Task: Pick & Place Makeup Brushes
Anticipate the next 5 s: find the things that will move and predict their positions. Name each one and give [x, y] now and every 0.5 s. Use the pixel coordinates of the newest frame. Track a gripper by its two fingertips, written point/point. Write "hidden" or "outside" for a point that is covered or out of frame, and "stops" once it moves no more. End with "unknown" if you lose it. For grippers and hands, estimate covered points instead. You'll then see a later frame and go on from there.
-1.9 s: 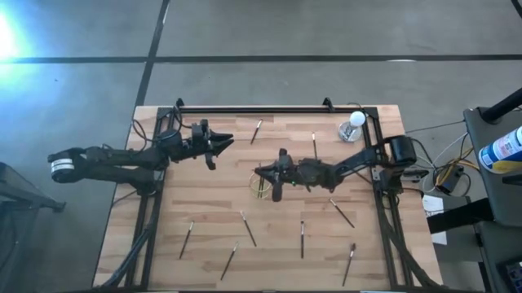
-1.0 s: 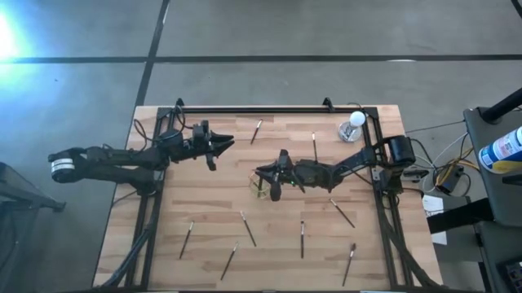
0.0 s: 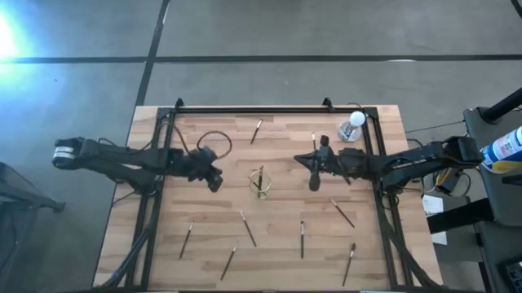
black makeup brush: [187, 240] [187, 240] [187, 240] [187, 240] [187, 240] [193, 236] [215, 215] [242, 191] [258, 177] [260, 178] [261, 180]
robot's left gripper: [221, 172]/[221, 173] [203, 213]/[203, 214] [190, 219]/[196, 221] [192, 221]/[195, 222] [191, 226]/[193, 227] [198, 222]/[198, 222] [223, 198]/[223, 198] [247, 176]/[247, 176] [256, 157]/[256, 157] [260, 166]/[260, 166] [258, 166]/[259, 168]
robot's right gripper: [294, 158]/[294, 158] [304, 156]/[305, 156] [306, 157]/[306, 157] [306, 159]/[306, 159] [306, 159]/[306, 159] [306, 159]/[306, 159] [306, 159]/[306, 159] [303, 162]/[303, 162] [282, 167]/[282, 163] [288, 167]/[288, 163] [289, 168]/[289, 167]

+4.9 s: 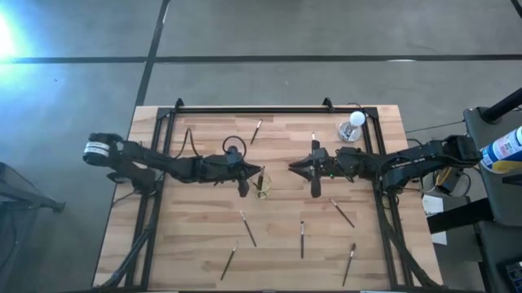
black makeup brush: [342, 213] [342, 213] [342, 213] [342, 213] [342, 213] [343, 213] [329, 203] [285, 179] [263, 173] [263, 180] [263, 181]
robot's left gripper: [260, 168]/[260, 169] [252, 164]/[253, 168] [243, 162]/[243, 162] stops
robot's right gripper: [289, 168]/[289, 167] [292, 171]/[292, 170] [315, 186]/[315, 186] [332, 201]/[335, 199] [330, 202]/[334, 200] [333, 202]/[334, 202] [319, 190]/[320, 190] [283, 170]/[283, 169] [262, 161]/[262, 161] [258, 166]/[258, 166] [262, 169]/[263, 164]

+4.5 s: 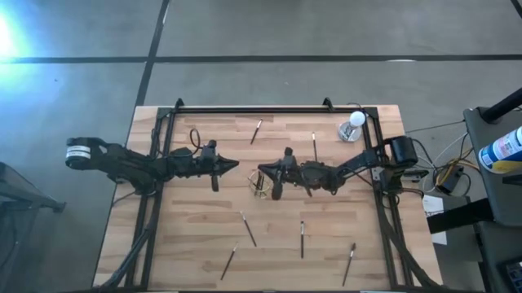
black makeup brush: [249, 229] [249, 229] [249, 229] [249, 229] [249, 229] [246, 228] [229, 225] [224, 222] [233, 204] [244, 183] [260, 168]
black makeup brush: [229, 261] [229, 261] [229, 261] [229, 261] [229, 261] [228, 262] [222, 265] [224, 272] stops
robot's left gripper: [239, 163]/[239, 163] [239, 163]/[239, 163] [241, 165]/[241, 165] [236, 195]/[236, 195] [238, 215]/[243, 216] [240, 215]/[245, 216] [235, 210]/[236, 211] [232, 208]/[232, 208] [236, 187]/[236, 187] [254, 161]/[254, 161] [265, 156]/[265, 156]
robot's right gripper: [258, 166]/[258, 166] [262, 169]/[263, 164] [285, 177]/[285, 177] [309, 173]/[309, 173] [316, 175]/[316, 175] [317, 182]/[317, 182] stops

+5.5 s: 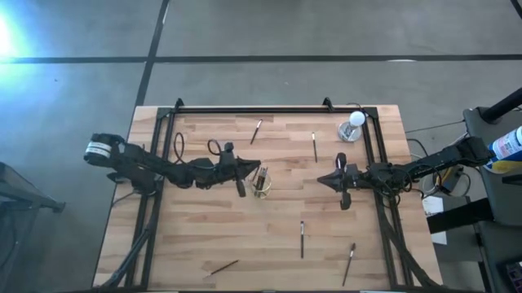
black makeup brush: [222, 269] [219, 261] [217, 253] [215, 245] [214, 237] [213, 230] [212, 222] [210, 221] [208, 222] [224, 227] [242, 230]
robot's left gripper: [260, 162]/[260, 162] [269, 167]/[269, 167] [265, 163]/[266, 166] [258, 171]/[259, 174] [243, 201]/[243, 201] [207, 228]/[207, 228] [194, 224]/[196, 229] [196, 218]/[198, 223] [196, 222]/[196, 223] [207, 234]/[207, 234] [227, 229]/[227, 229]
robot's right gripper: [317, 180]/[317, 180] [317, 180]/[317, 180] [317, 180]/[317, 180] [313, 179]/[313, 179] [305, 185]/[305, 184] [297, 188]/[297, 188] [297, 189]/[297, 189] [296, 189]/[296, 189] [296, 189]/[296, 189] [294, 193]/[294, 193] [276, 214]/[276, 209]

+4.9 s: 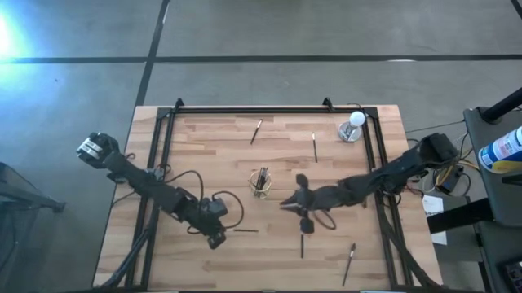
black makeup brush: [241, 230] [247, 230] [247, 226] [249, 222] [251, 220] [252, 213] [255, 196] [251, 195] [250, 195] [250, 190] [254, 171]
robot's left gripper: [225, 231]/[225, 231] [230, 226]/[230, 226] [229, 226]/[229, 226] [227, 232]/[227, 232] [232, 221]/[233, 222] [234, 207]/[234, 210] [230, 193]/[230, 197] [237, 187]/[237, 191] [243, 188]/[243, 193] [243, 187]/[243, 187] [253, 159]/[253, 159]
robot's right gripper: [280, 209]/[280, 206] [260, 228]/[261, 221] [254, 232]/[254, 224] [256, 224]/[256, 219] [258, 223]/[259, 223] [261, 216]/[261, 215] [262, 198]/[262, 198] [257, 200]/[257, 200] [256, 203]/[256, 202] [257, 204]/[257, 201] [278, 194]/[278, 194]

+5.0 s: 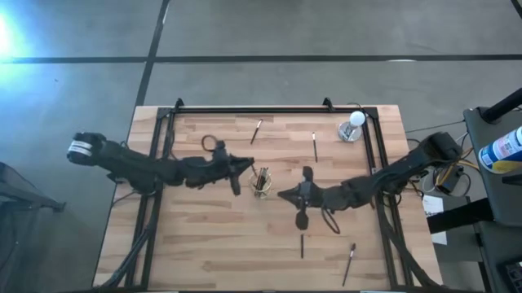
black makeup brush: [254, 171] [261, 177] [262, 181] stops
black makeup brush: [315, 147] [315, 147] [315, 147] [315, 147] [315, 147] [316, 147] [316, 146] [316, 146] [317, 151] [308, 147] [276, 164]
robot's left gripper: [253, 159]/[253, 159] [262, 167]/[262, 167] [258, 168]/[261, 172] [257, 174]/[257, 175] [244, 161]/[244, 161] [239, 152]/[239, 152] stops
robot's right gripper: [278, 194]/[278, 194] [288, 189]/[288, 189] [288, 188]/[288, 188] [302, 168]/[302, 168] [309, 142]/[309, 142] [312, 138]/[316, 137] [310, 137]/[312, 136] [310, 139]/[311, 139] [311, 140]/[311, 140] [299, 132]/[300, 132] [266, 152]/[266, 152]

